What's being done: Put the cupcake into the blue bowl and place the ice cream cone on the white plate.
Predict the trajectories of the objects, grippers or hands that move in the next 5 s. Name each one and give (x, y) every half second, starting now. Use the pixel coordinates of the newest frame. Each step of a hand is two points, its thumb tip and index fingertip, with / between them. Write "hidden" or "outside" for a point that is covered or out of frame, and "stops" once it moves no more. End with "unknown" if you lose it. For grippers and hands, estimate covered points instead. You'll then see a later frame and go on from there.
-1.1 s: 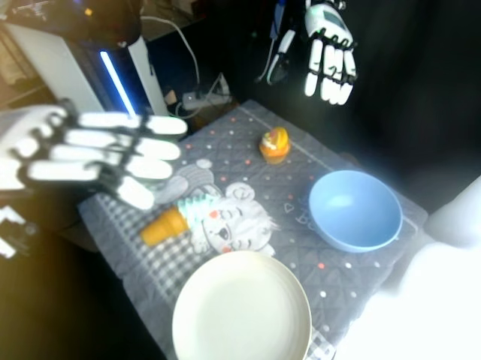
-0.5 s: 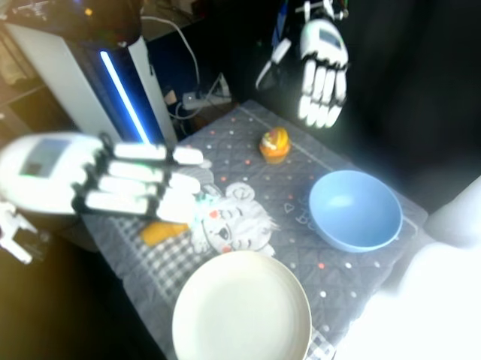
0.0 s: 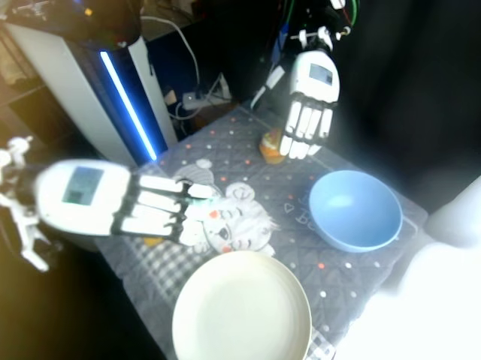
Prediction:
orange cupcake: (275, 146) (275, 146) (275, 146) (275, 146) (275, 145) (276, 144) (276, 144) (289, 130) (310, 124) (330, 118) (353, 124)
mint ice cream cone: (179, 219) (179, 219) (179, 219) (179, 219) (181, 218) (184, 218) (186, 218) (201, 200) (210, 204) (219, 207) (236, 217)
left robot hand: (170, 193)/(213, 193) (174, 198)/(216, 207) (178, 200)/(220, 213) (180, 203)/(216, 217) (180, 207)/(207, 223) (180, 209)/(203, 229) (183, 210)/(206, 229) (195, 192)/(221, 215) (203, 194)/(230, 218) (210, 196)/(239, 222) (224, 205)/(256, 237)
right robot hand: (252, 108)/(283, 155) (251, 116)/(276, 164) (251, 122)/(271, 169) (254, 126)/(271, 170) (260, 130)/(270, 164) (262, 133)/(270, 158) (262, 133)/(269, 159) (273, 120)/(280, 144) (290, 117)/(304, 137) (308, 115)/(328, 130) (327, 123)/(354, 138)

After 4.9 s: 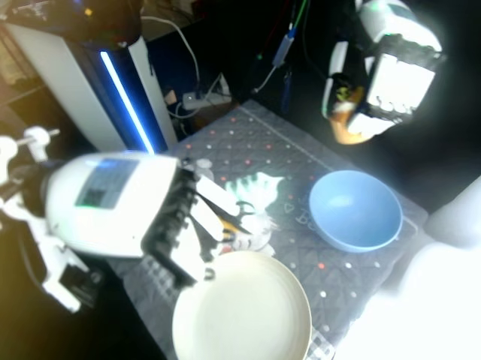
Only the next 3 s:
orange cupcake: (349, 116) (366, 154) (361, 187) (352, 193) (348, 197) (348, 212) (349, 217)
mint ice cream cone: (232, 208) (249, 255) (267, 294) (262, 296) (251, 300) (244, 304) (248, 313)
left robot hand: (222, 196)/(253, 223) (233, 240)/(271, 290) (249, 274)/(286, 330) (245, 278)/(280, 331) (235, 280)/(279, 331) (222, 265)/(317, 314) (212, 261)/(309, 306)
right robot hand: (325, 116)/(351, 130) (337, 151)/(368, 169) (331, 181)/(362, 206) (326, 185)/(352, 211) (323, 187)/(355, 217) (320, 184)/(383, 235) (316, 175)/(379, 226)

